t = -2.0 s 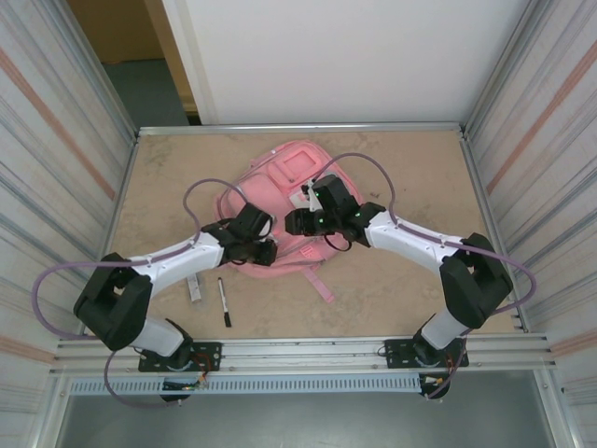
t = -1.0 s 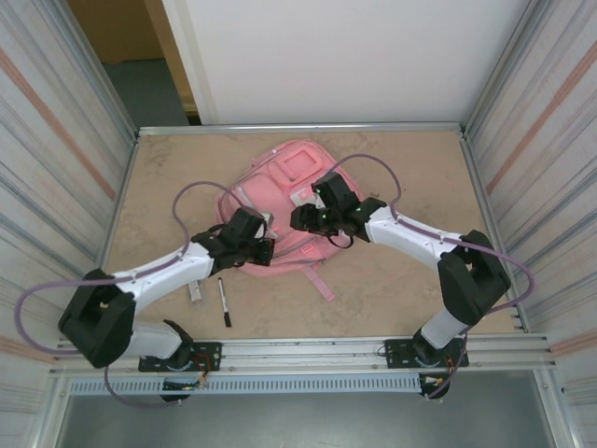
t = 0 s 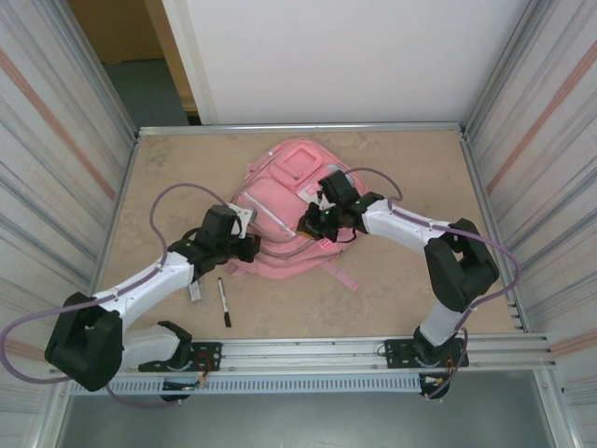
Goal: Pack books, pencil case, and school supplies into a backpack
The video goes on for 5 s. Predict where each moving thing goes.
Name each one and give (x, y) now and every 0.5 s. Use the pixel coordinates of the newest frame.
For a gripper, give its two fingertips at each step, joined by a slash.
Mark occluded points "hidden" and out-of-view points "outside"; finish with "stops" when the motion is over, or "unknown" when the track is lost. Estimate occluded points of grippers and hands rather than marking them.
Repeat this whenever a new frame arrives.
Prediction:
pink backpack: (297, 210) (311, 223) (316, 226) (317, 222) (319, 214) (320, 206) (319, 203) stops
robot's left gripper: (259, 241)/(259, 241) (311, 255)/(312, 255) (346, 257)/(346, 258) (342, 260)/(343, 260) (296, 242)/(297, 242) (289, 236)/(290, 236) (284, 224)/(284, 224) (242, 219)/(256, 222) (240, 225)/(254, 228) (267, 224)/(280, 219) (274, 226)/(282, 218)
robot's right gripper: (300, 231)/(300, 232) (333, 211)/(345, 220) (356, 246)/(371, 258) (352, 248)/(354, 250) (358, 223)/(359, 223) (360, 214)/(361, 215) (358, 212)/(359, 212) (354, 210)/(355, 210) (351, 210)/(361, 211) (327, 208)/(340, 202) (322, 212)/(334, 206)

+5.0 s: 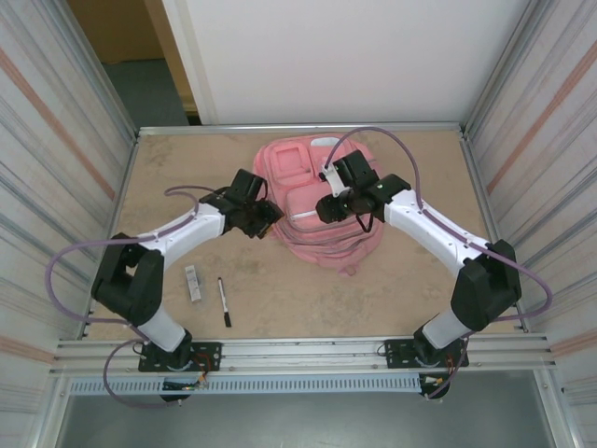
robot's left gripper: (274, 226)/(282, 218) (280, 222)/(286, 215) (281, 221)/(283, 219) (284, 228)/(287, 223) (287, 225)/(287, 225) (281, 217)/(281, 217) (272, 201)/(272, 201) (251, 196)/(258, 188) (214, 253)/(231, 245) (217, 303)/(229, 300) (233, 306)/(235, 306)
robot's right gripper: (322, 212)/(334, 206) (320, 215)/(332, 209) (320, 223)/(331, 218) (320, 227)/(332, 223) (319, 228)/(331, 224) (321, 239)/(333, 234) (321, 245)/(333, 240) (309, 233)/(321, 224) (307, 230)/(330, 202) (311, 207)/(340, 195) (307, 217)/(332, 211)

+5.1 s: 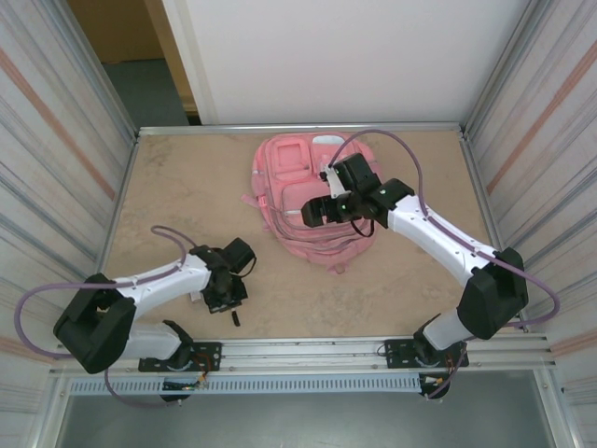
pink backpack: (317, 197) (310, 197) (303, 198) (296, 198) (288, 206) (287, 210) (285, 213) stops
white marker with black cap: (229, 302) (235, 286) (241, 270) (247, 254) (242, 243) (250, 234) (254, 227) hidden hidden hidden hidden
robot's left gripper: (234, 306)/(236, 305) (258, 267)/(259, 266) (260, 257)/(261, 257) (252, 257)/(253, 256) (248, 244)/(248, 243) (262, 238)/(263, 236) (263, 225)/(263, 224) (258, 232)/(262, 215) (222, 261)/(232, 244) (182, 295)/(204, 277) (193, 304)/(212, 291)
robot's right gripper: (307, 216)/(333, 211) (342, 213)/(358, 231) (346, 219)/(347, 221) (309, 211)/(309, 211) (290, 221)/(290, 221) (285, 222)/(285, 222) (277, 227)/(277, 227) (281, 227)/(281, 227) (295, 221)/(295, 221) (291, 209)/(307, 219) (292, 212)/(308, 222)

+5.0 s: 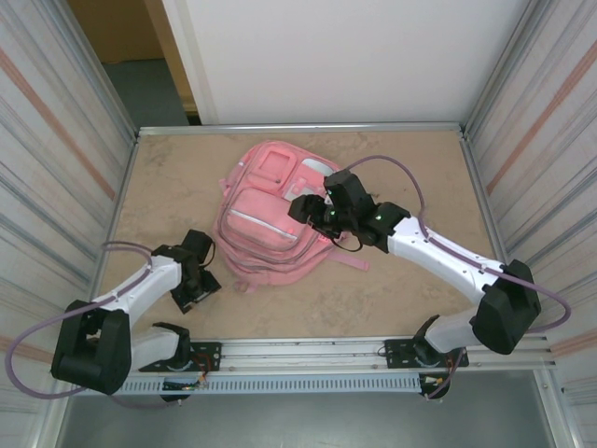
pink backpack: (283, 213) (283, 213) (283, 213) (283, 211) (284, 212) (280, 219) (276, 223) stops
small white rectangular case: hidden hidden hidden hidden (220, 267) (227, 262) hidden hidden (244, 235) hidden hidden
robot's left gripper: (193, 304)/(212, 292) (196, 303)/(210, 293) (199, 300)/(210, 291) (204, 299)/(215, 289) (209, 285)/(220, 274) (234, 253)/(245, 242) (246, 249)/(258, 236) (241, 254)/(256, 237) (243, 251)/(245, 249) (261, 237)/(263, 235) (232, 258)/(238, 251)
robot's right gripper: (291, 212)/(308, 222) (293, 214)/(313, 220) (275, 239)/(290, 222) (275, 248)/(281, 229) (277, 216)/(277, 216) (268, 222)/(268, 222) (261, 228)/(261, 228) (261, 230)/(261, 230) (261, 233)/(261, 233) (260, 238)/(260, 238) (263, 240)/(263, 239)

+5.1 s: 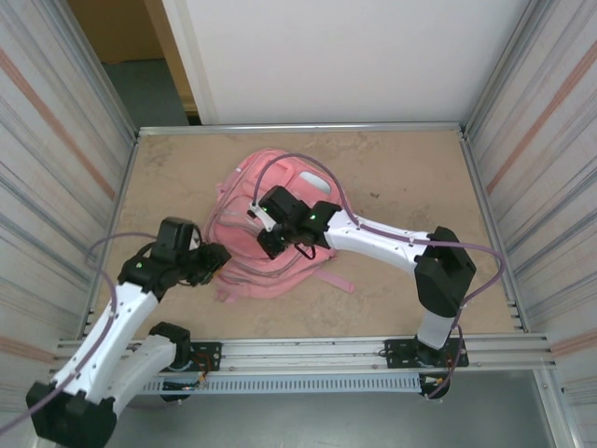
pink backpack: (275, 224) (277, 223) (286, 214) (293, 204) (293, 206) (295, 208) (301, 220) (304, 226) (299, 223) (291, 217) (282, 212)
robot's left gripper: (223, 265)/(230, 258) (209, 234)/(223, 222) (243, 237)/(255, 230) (282, 289)/(295, 285) (228, 246)/(241, 235) (209, 251)/(221, 239) (231, 230)/(244, 221) (266, 245)/(279, 239) (275, 250)/(282, 246) (273, 239)/(274, 238) (275, 240)/(276, 239)
robot's right gripper: (263, 242)/(263, 242) (282, 275)/(293, 268) (301, 244)/(313, 244) (322, 215)/(336, 215) (273, 241)/(291, 236) (256, 261)/(259, 258) (307, 288)/(312, 281) (336, 245)/(350, 244) (334, 237)/(346, 238) (316, 208)/(327, 208) (300, 225)/(314, 222)

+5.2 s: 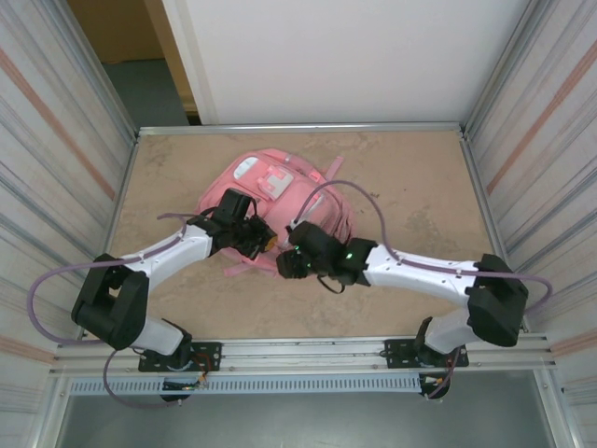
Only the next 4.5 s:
pink backpack: (279, 210) (280, 211) (282, 213) (282, 213) (280, 213) (280, 212) (280, 212) (282, 210) (291, 208) (291, 211)
robot's left gripper: (276, 241)/(277, 240) (281, 244)/(282, 242) (283, 243)/(284, 242) (282, 243)/(283, 242) (279, 245)/(280, 244) (280, 245)/(280, 244) (280, 245)/(280, 244) (275, 241)/(276, 240) (258, 217)/(262, 212) (251, 245)/(260, 236)
robot's right gripper: (282, 263)/(296, 258) (277, 258)/(288, 258) (286, 257)/(290, 257) (294, 262)/(296, 263) (314, 261)/(319, 263) (313, 274)/(326, 269) (307, 266)/(317, 261) (322, 251)/(322, 251) (299, 252)/(299, 252) (278, 257)/(278, 257)

